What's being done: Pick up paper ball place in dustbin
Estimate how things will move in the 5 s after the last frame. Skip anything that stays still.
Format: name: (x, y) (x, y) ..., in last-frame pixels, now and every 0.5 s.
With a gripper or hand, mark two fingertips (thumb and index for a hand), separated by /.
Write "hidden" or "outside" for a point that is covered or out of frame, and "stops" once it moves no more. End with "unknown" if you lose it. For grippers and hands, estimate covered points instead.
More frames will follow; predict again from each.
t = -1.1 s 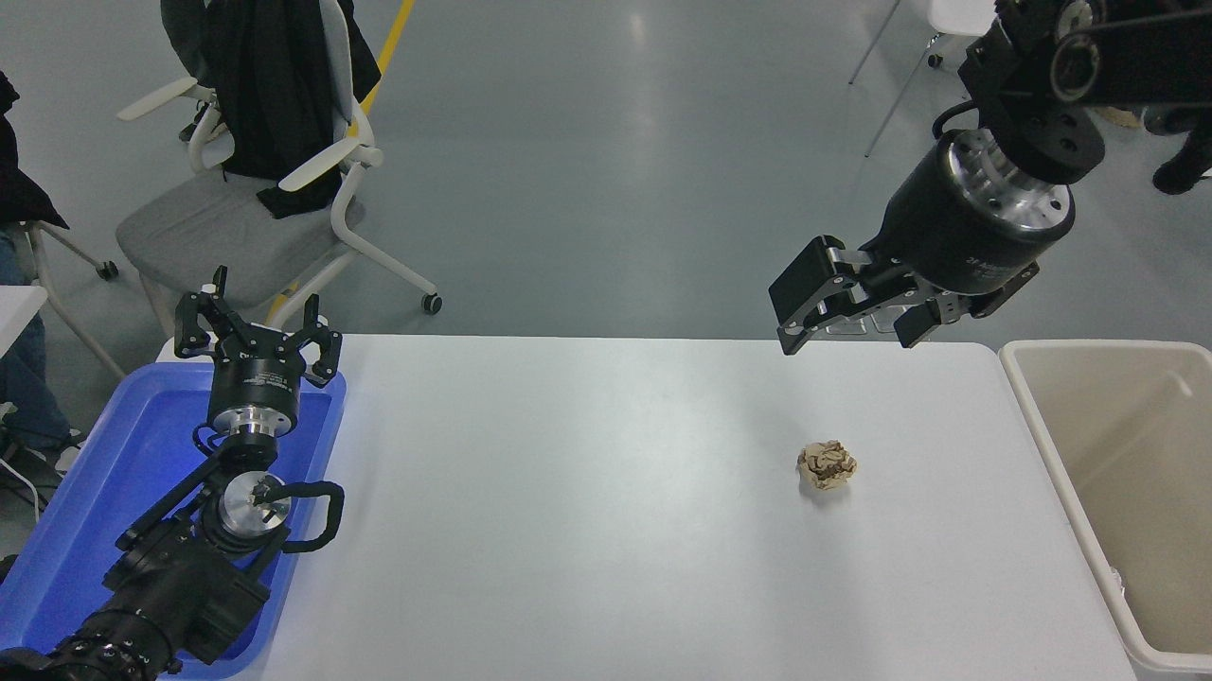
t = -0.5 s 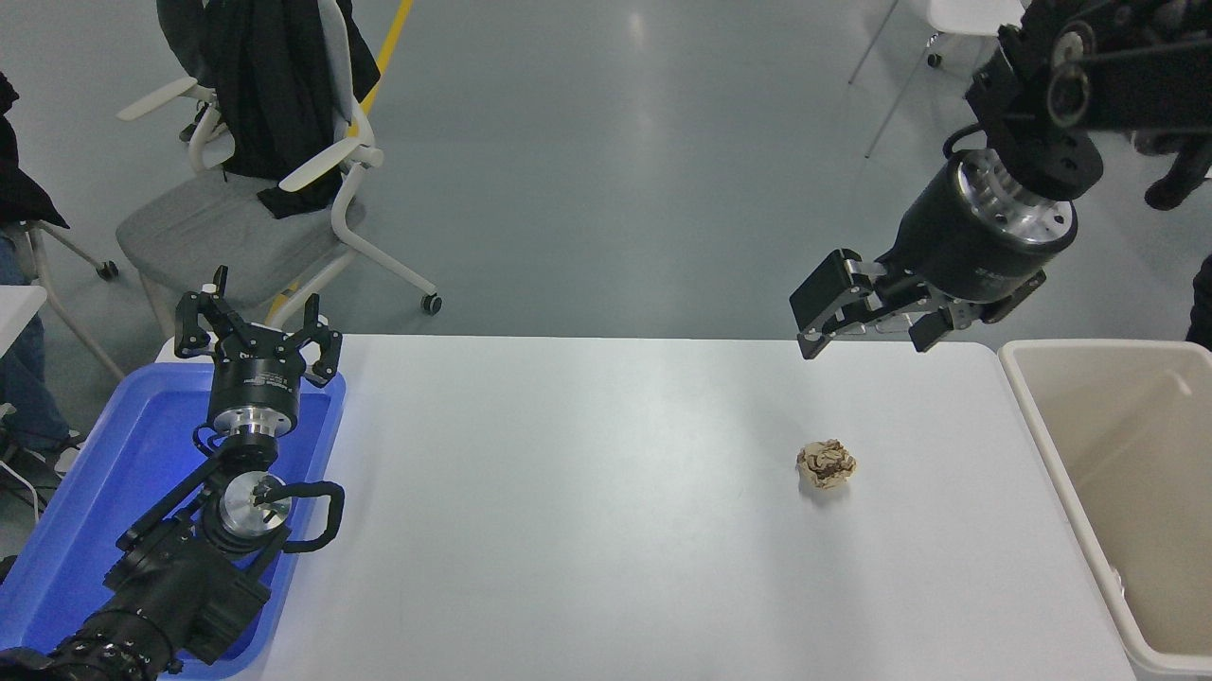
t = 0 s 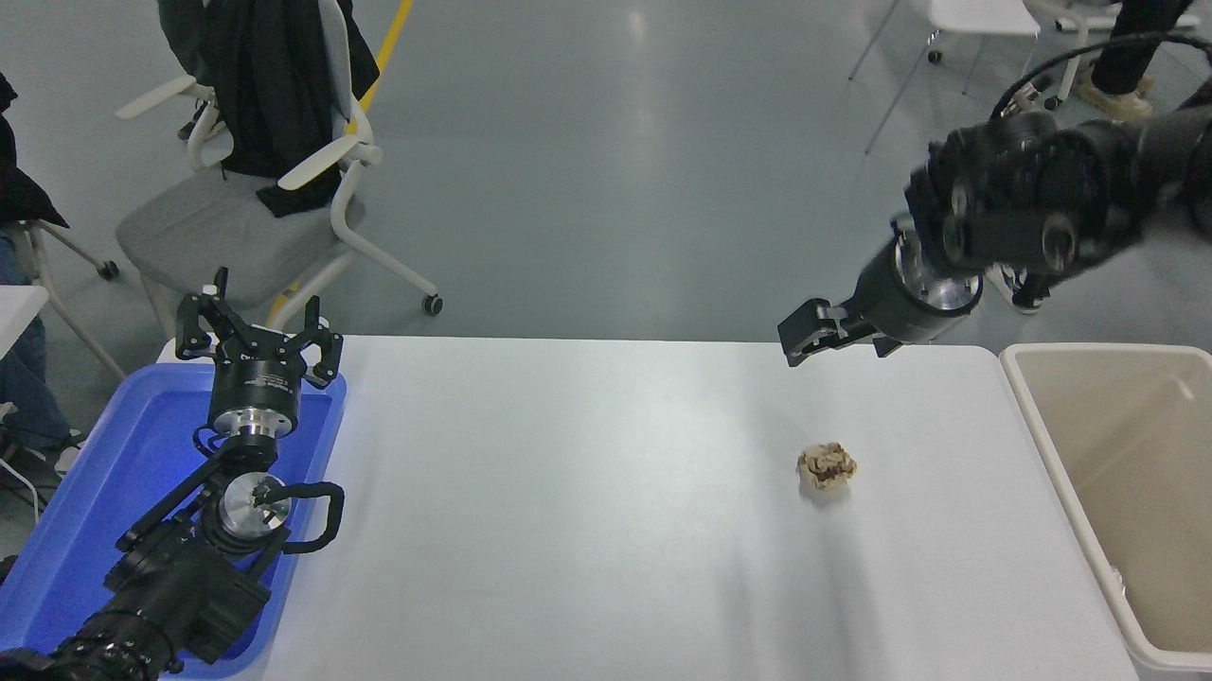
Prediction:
crumpled brown paper ball: (826, 465) (826, 465) (826, 465) (826, 465) (827, 461) (835, 434) (918, 344) (1036, 270) (1115, 259) hidden (1146, 499)
left hand: outside outside outside outside outside (930, 44)/(918, 51) (912, 48)/(900, 54) (928, 57)/(915, 62) (945, 65)/(932, 70) (953, 78)/(939, 83) (977, 129)/(961, 133)
robot's right gripper: (801, 349)/(883, 341) (791, 416)/(861, 412) (821, 437)/(888, 438) (804, 449)/(870, 457) (825, 469)/(825, 469) (824, 448)/(824, 448) (938, 344)/(938, 344) (1014, 269)/(1014, 269) outside outside (1109, 490)/(1190, 520)

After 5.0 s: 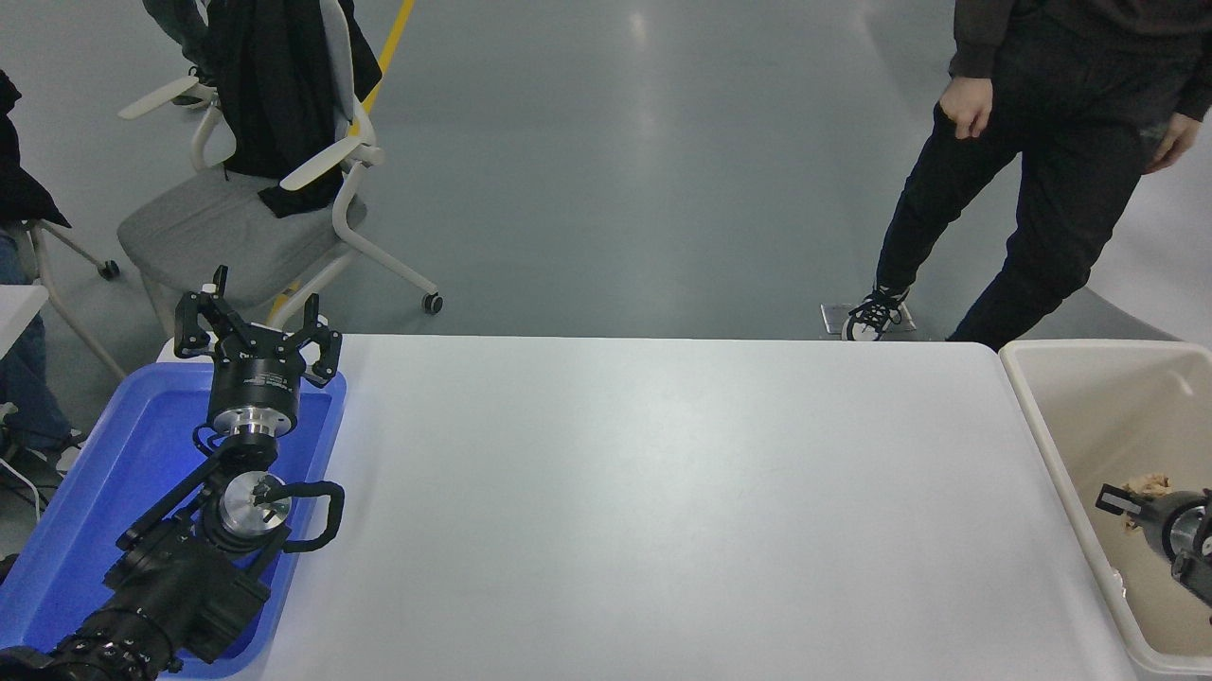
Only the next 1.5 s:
left hand: (979, 132)/(962, 136) (1050, 228)/(1035, 230) (1154, 280)/(1137, 288) (1148, 271)/(1130, 277)
right hand: (1153, 159)/(1148, 172) (1193, 249)/(1191, 303) (1123, 274)/(1104, 291) (1126, 281)/(1107, 298)
robot's right gripper: (1106, 491)/(1192, 524) (1105, 443)/(1181, 488) (1040, 298)/(1060, 363) (955, 201)/(900, 265)

